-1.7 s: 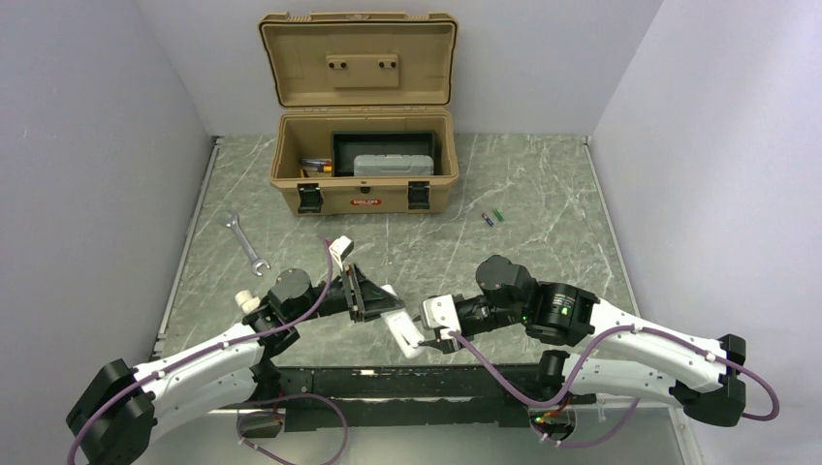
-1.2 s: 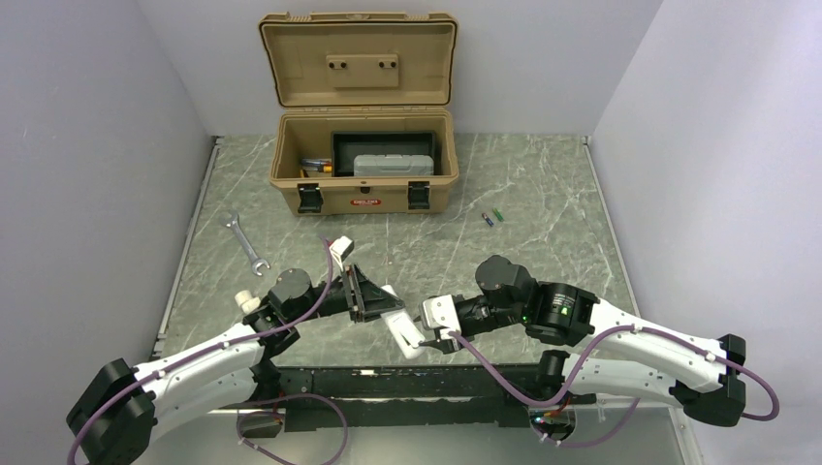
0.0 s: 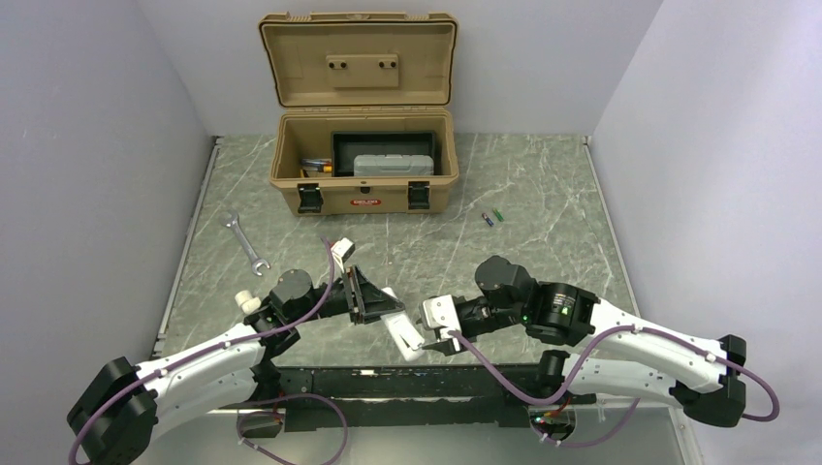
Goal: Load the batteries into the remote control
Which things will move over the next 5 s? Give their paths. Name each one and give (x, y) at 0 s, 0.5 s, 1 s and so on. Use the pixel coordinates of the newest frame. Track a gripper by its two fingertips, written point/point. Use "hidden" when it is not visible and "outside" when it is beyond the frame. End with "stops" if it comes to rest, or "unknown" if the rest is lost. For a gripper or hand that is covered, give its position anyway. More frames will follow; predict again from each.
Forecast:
white battery cover: (408, 342) (408, 342) (408, 342) (408, 342) (408, 342) (408, 342) (408, 342) (408, 343) (409, 341) (416, 324) (427, 316)
robot's right gripper: (423, 347)/(417, 324) (425, 349)/(418, 314) (416, 316)/(432, 274) (412, 283)/(446, 264) (391, 325)/(423, 301) (395, 337)/(417, 318) (398, 341)/(416, 324) (403, 340)/(414, 330) (406, 341)/(414, 332) (415, 330)/(423, 322) (440, 320)/(450, 316)

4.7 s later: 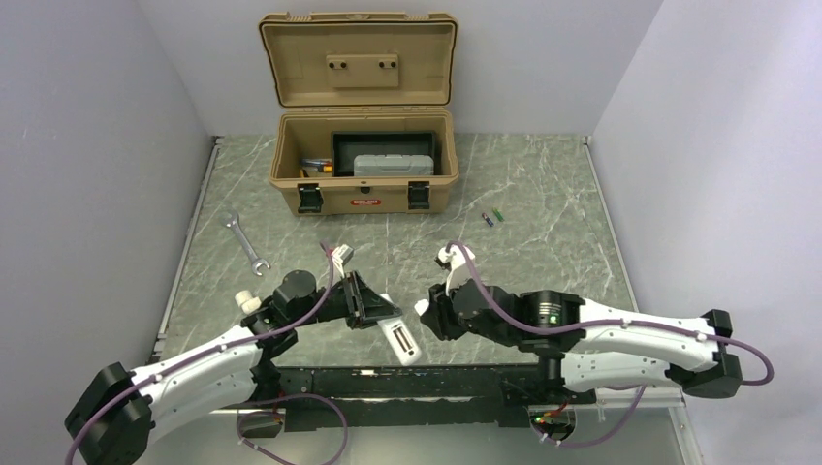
white remote control: (397, 329) (389, 333) (389, 334) (389, 334) (388, 332) (388, 331) (387, 330) (386, 329) (384, 328) (381, 323) (378, 313)
white battery cover: (423, 310) (431, 322) hidden (430, 333) stops
purple and blue battery: (487, 220) (487, 220) (487, 220) hidden hidden hidden hidden hidden hidden hidden (416, 284)
robot's left gripper: (399, 314)/(401, 311) (390, 317)/(392, 314) (389, 318)/(391, 315) (389, 318)/(392, 315) (388, 316)/(391, 313) (388, 316)/(390, 313) (386, 315)/(389, 312) (385, 314)/(388, 311) (385, 315)/(388, 311) (381, 306)/(384, 303) (378, 298)/(381, 295)
robot's right gripper: (423, 315)/(432, 310) (433, 327)/(442, 323) (422, 332)/(439, 324) (431, 277)/(454, 272) (473, 229)/(489, 228) (477, 218)/(492, 215) (475, 221)/(488, 219) (476, 223)/(487, 221) (480, 221)/(480, 221) (481, 216)/(482, 216) (427, 276)/(427, 275)

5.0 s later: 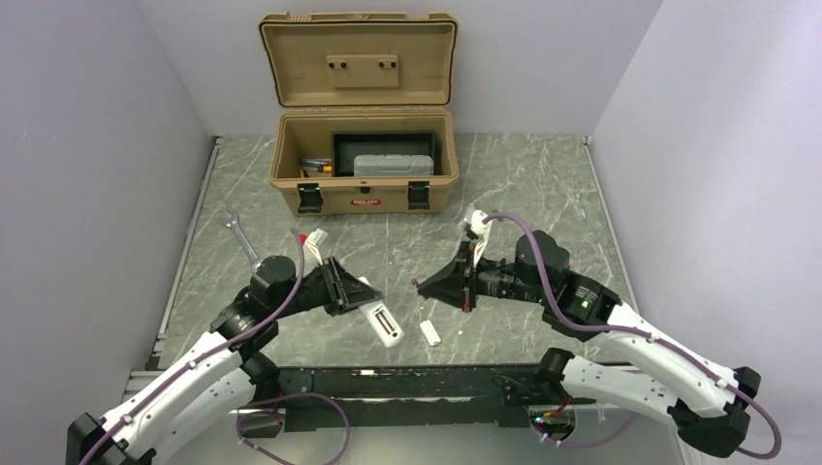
white remote control: (378, 312) (379, 304) (379, 302) (380, 302) (381, 303) (378, 304) (369, 303) (369, 301) (372, 298) (370, 296) (342, 297)
purple and blue battery: (416, 284) (398, 321) (399, 329) (405, 333) (416, 325) (420, 312) (421, 300) (418, 289) (414, 280) (413, 270) (425, 266)
robot's left gripper: (378, 296)/(381, 293) (379, 286)/(381, 284) (379, 285)/(382, 283) (380, 286)/(383, 284) (381, 285)/(383, 283) (380, 287)/(380, 290) (372, 288)/(372, 294) (369, 285)/(370, 291) (375, 287)/(375, 288) (372, 279)/(372, 283) (345, 281)/(346, 292)
robot's right gripper: (419, 286)/(419, 286) (402, 326)/(402, 325) (403, 331)/(403, 330) (410, 336)/(409, 335) (419, 324)/(418, 323) (426, 310)/(426, 309) (426, 299)/(427, 298) (427, 293)/(427, 292) (408, 272)/(408, 272) (418, 274)/(418, 274) (429, 269)/(430, 269)

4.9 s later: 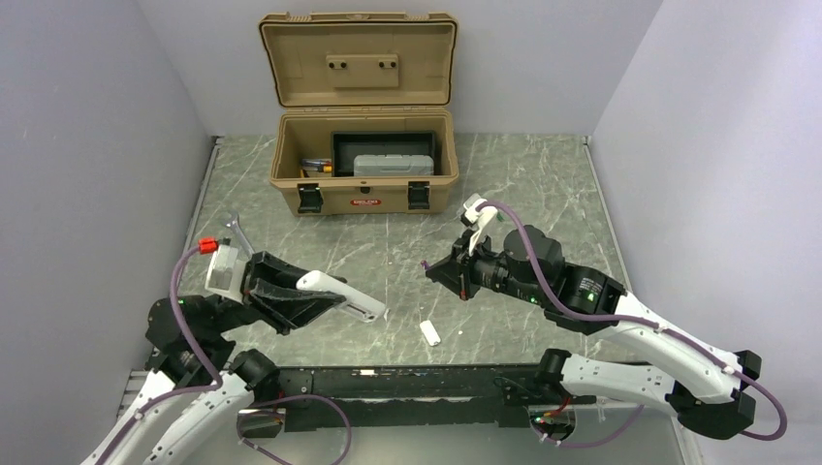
white remote control: (342, 297) (346, 299) (361, 295) (376, 291) (386, 283) (390, 289) stops
purple and blue battery: (425, 266) (424, 268) (416, 258) (402, 257) (407, 291) (398, 296) (399, 297) (400, 299) stops
robot's left gripper: (345, 280)/(345, 291) (352, 284)/(353, 294) (356, 266)/(360, 271) (373, 275)/(375, 273) (382, 267)/(383, 264) (388, 273)/(388, 270) stops
robot's right gripper: (429, 269)/(429, 268) (427, 271)/(428, 271) (427, 267)/(427, 266) (405, 258)/(405, 258) (410, 293)/(411, 292) (402, 297)/(403, 297) (404, 300)/(404, 300) (401, 301)/(401, 301) stops

